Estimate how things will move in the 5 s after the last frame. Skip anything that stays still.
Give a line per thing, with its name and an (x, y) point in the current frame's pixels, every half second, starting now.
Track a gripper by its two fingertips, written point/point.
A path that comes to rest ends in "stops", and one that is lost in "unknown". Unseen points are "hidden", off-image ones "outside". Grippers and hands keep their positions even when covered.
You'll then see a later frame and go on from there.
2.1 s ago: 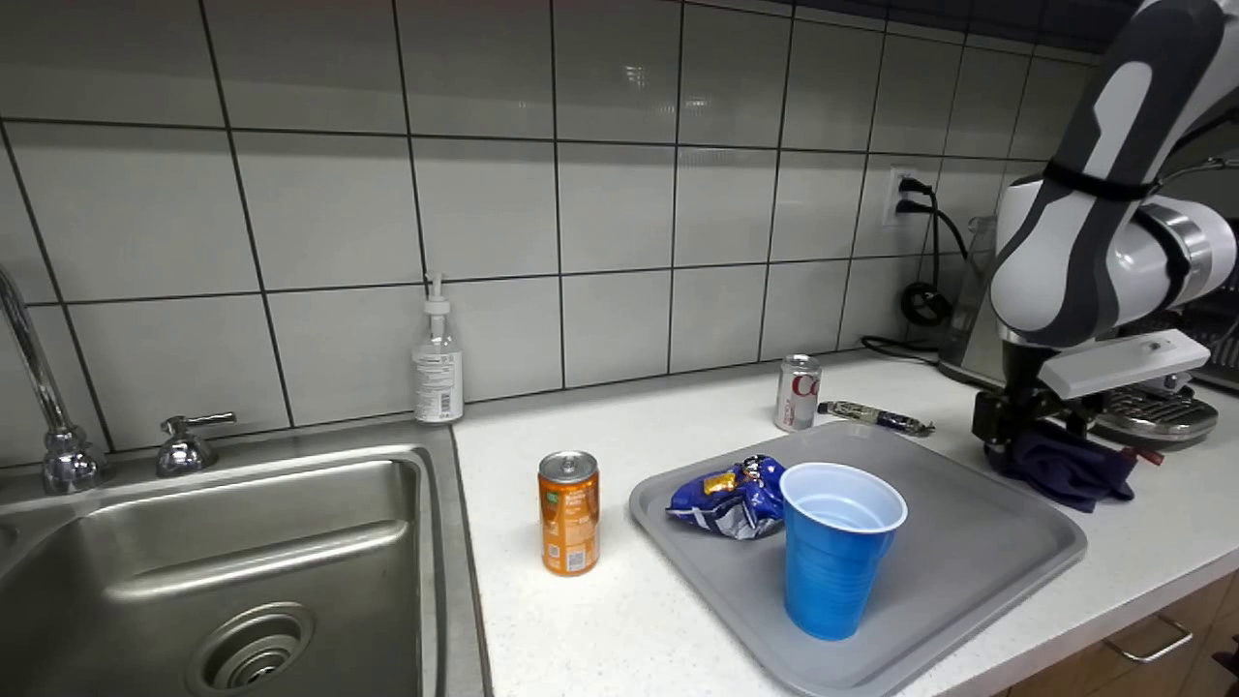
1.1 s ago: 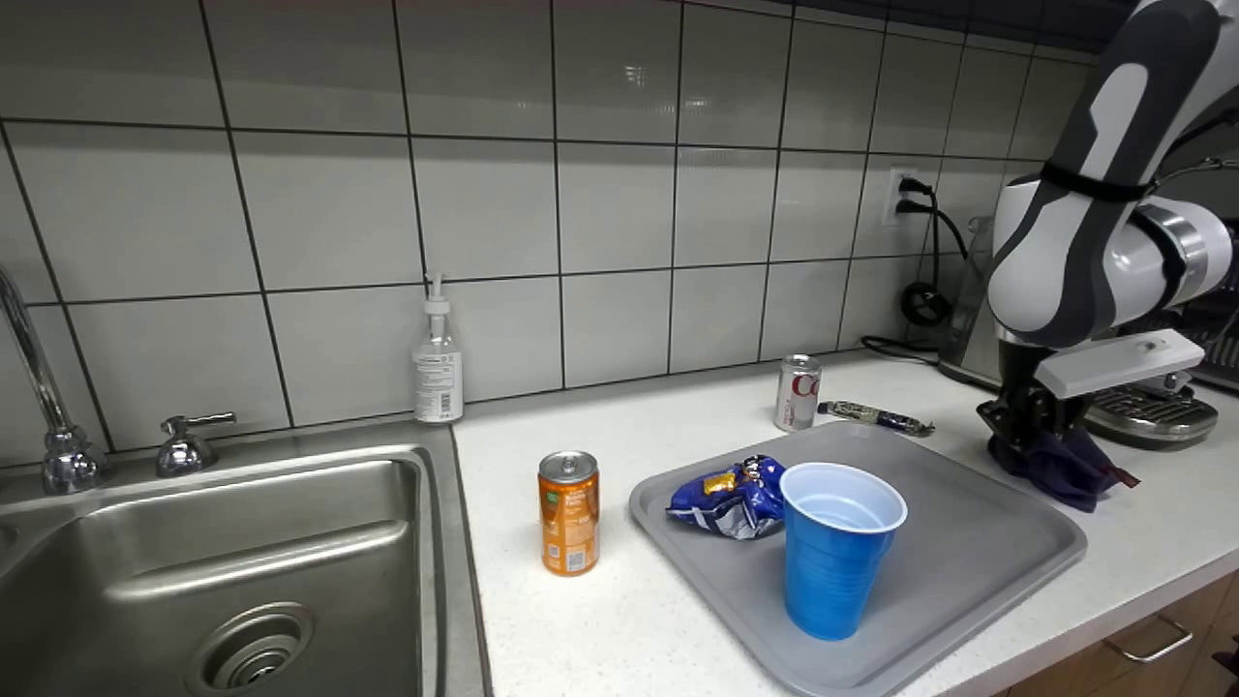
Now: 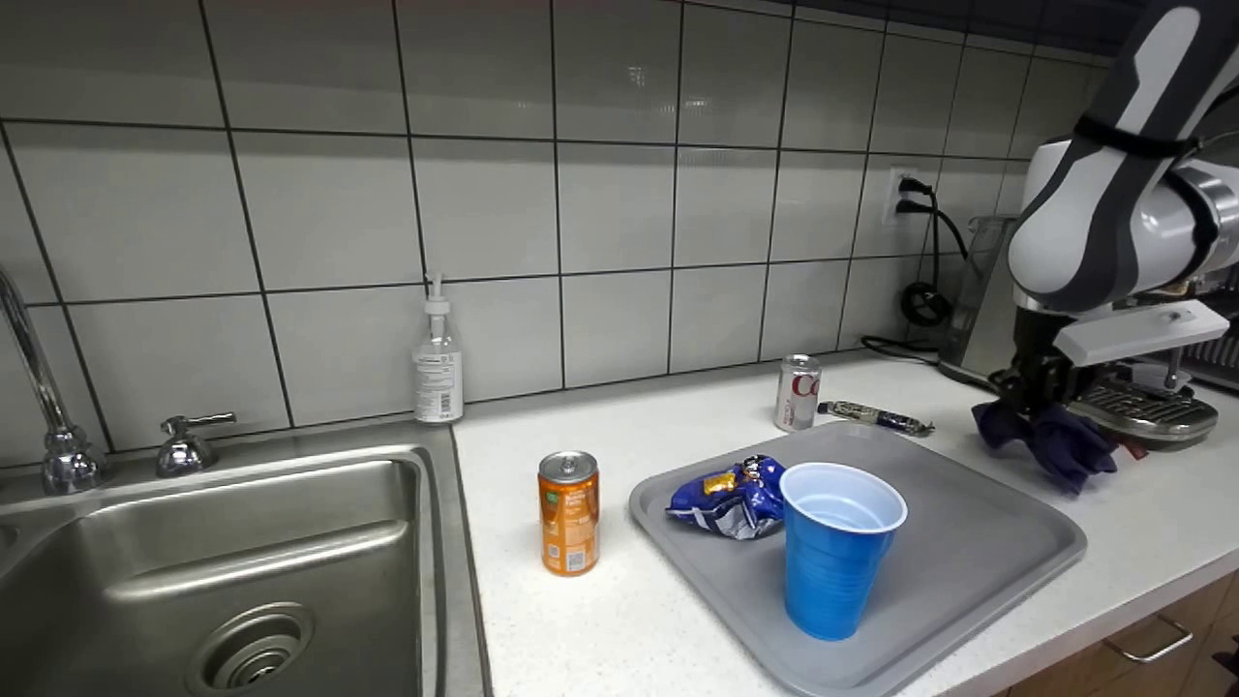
dark purple cloth: (1049, 441) (1043, 427) (1030, 418) (1040, 435) (1022, 459) (1004, 476) (1000, 498) (994, 516) (986, 519) (980, 519) (975, 520)
gripper: (1046, 430)/(1034, 434) (1041, 419)/(1030, 422) (1026, 412)/(1017, 415) (1035, 433)/(1028, 437) (1011, 456)/(1004, 461) (994, 472)/(988, 477) (991, 492)/(985, 497) (985, 511)/(979, 517) (972, 514)/(966, 520) (977, 500)/(956, 518) (985, 446)/(943, 466)

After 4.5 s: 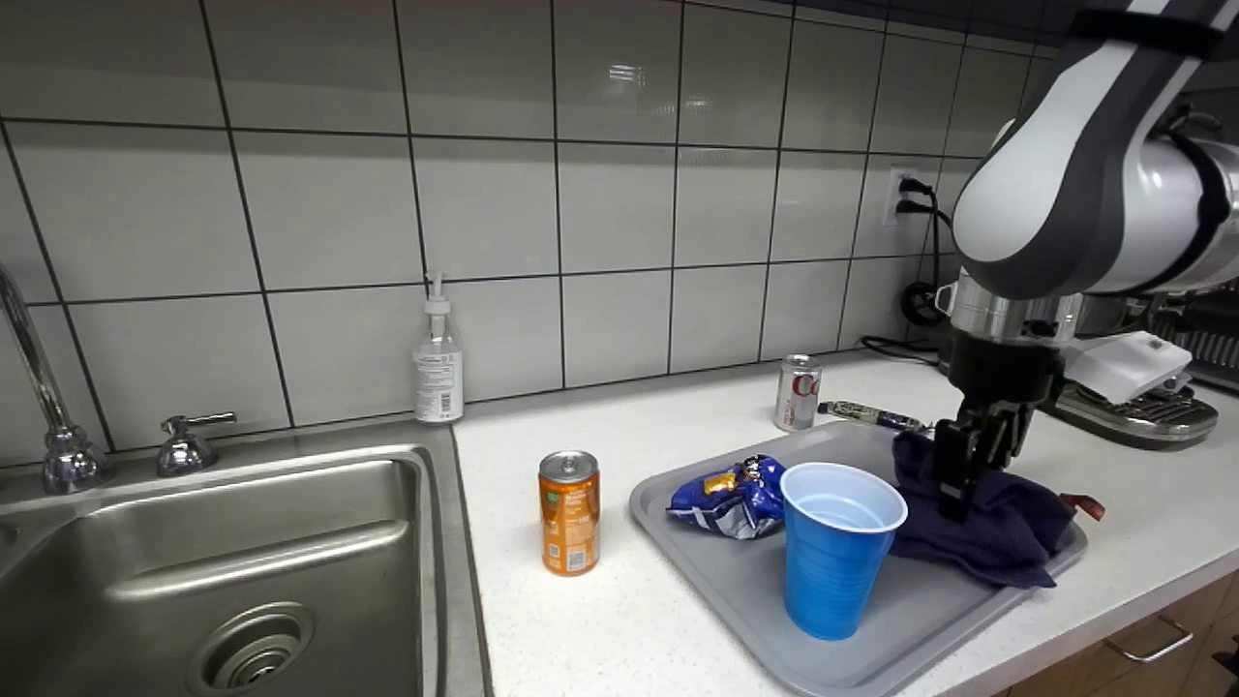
gripper: (978, 497)/(955, 517) (984, 442)/(942, 461) (981, 399)/(932, 409) (983, 387)/(934, 394) (983, 388)/(934, 395) (980, 388)/(931, 396) (948, 380)/(902, 389) (930, 387)/(890, 399) (921, 391)/(886, 405) (914, 393)/(885, 408) (907, 398)/(880, 415)

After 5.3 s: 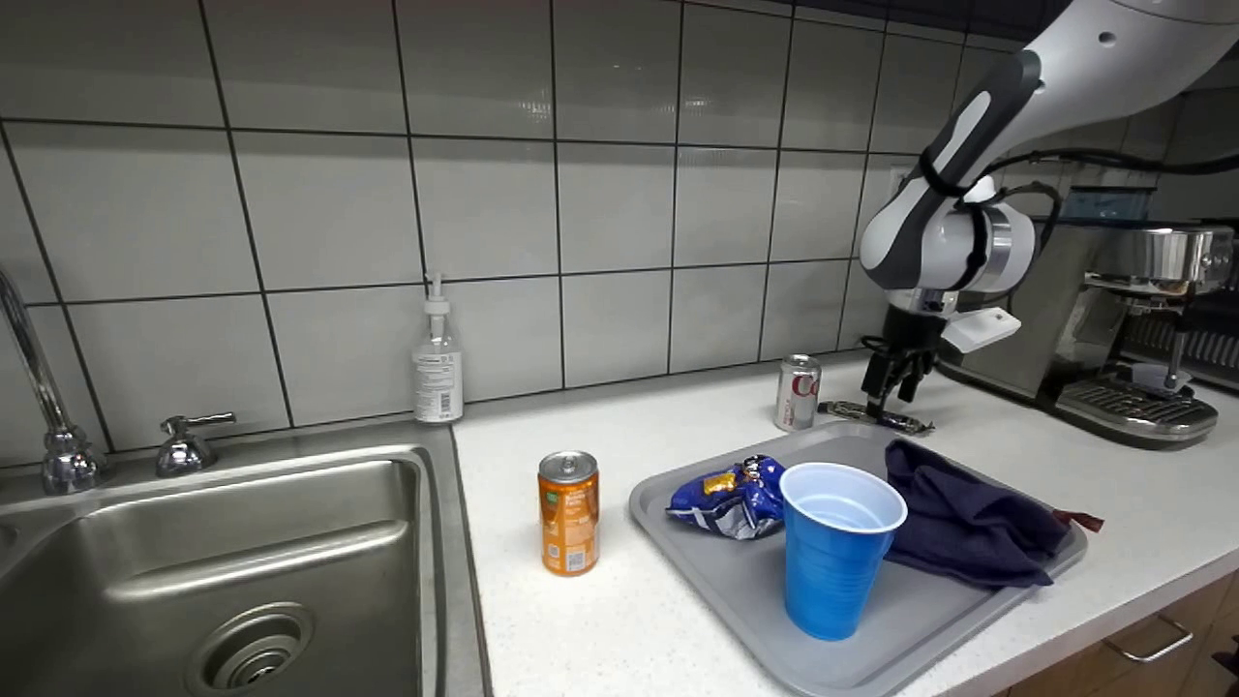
dark wrapped snack bar: (875, 416) (875, 416) (879, 415) (884, 411) (891, 405) (899, 398) (904, 395) (909, 399) (919, 410) (919, 423) (897, 433)
gripper: (903, 401)/(877, 418) (897, 400)/(871, 417) (891, 405)/(871, 418) (884, 412)/(876, 417) (888, 410)/(880, 414) (902, 400)/(893, 404) (907, 390)/(899, 394) (910, 397)/(903, 401) (925, 411)/(920, 416) (917, 422)/(914, 428) (892, 429)/(890, 436)

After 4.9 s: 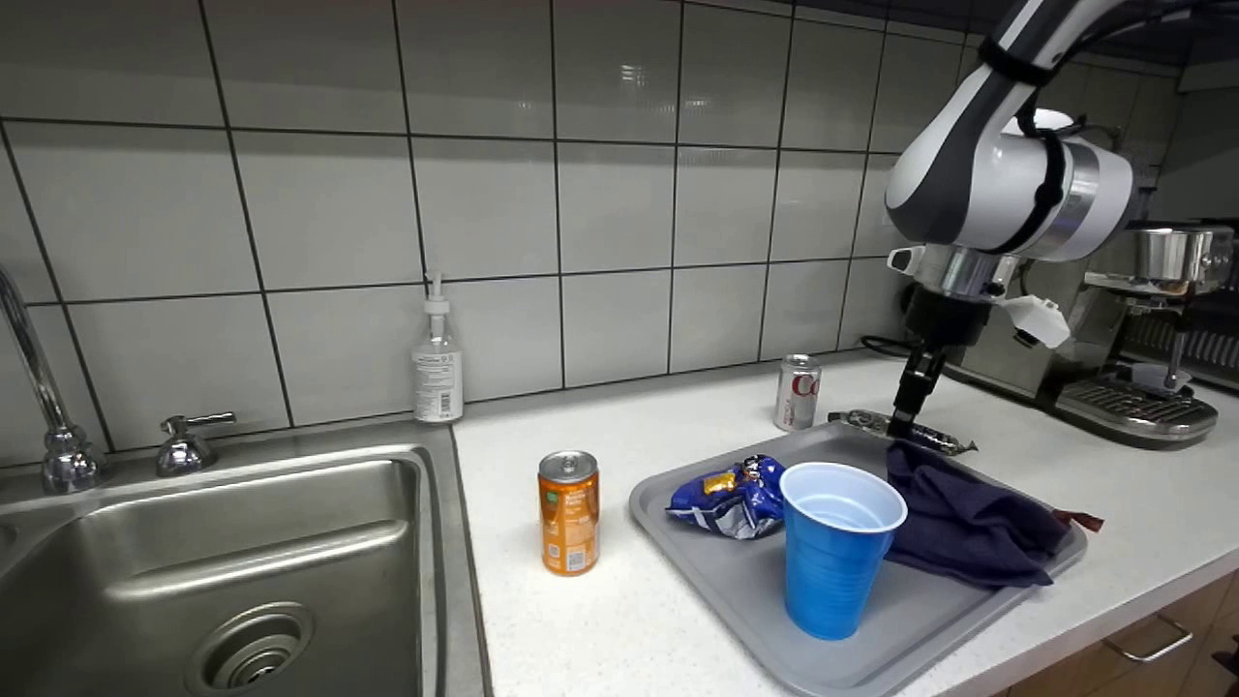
dark wrapped snack bar: (902, 432) (884, 437) (879, 446) (874, 456) stops
gripper: (900, 429)/(898, 436) (883, 435)/(880, 442) (882, 448)/(879, 456) (880, 453)/(877, 462) (884, 439)/(874, 462) (891, 427)/(871, 452) (906, 421)/(878, 439) (933, 399)/(898, 412) (979, 392)/(941, 403) (1017, 376)/(973, 385) (1016, 373)/(962, 379)

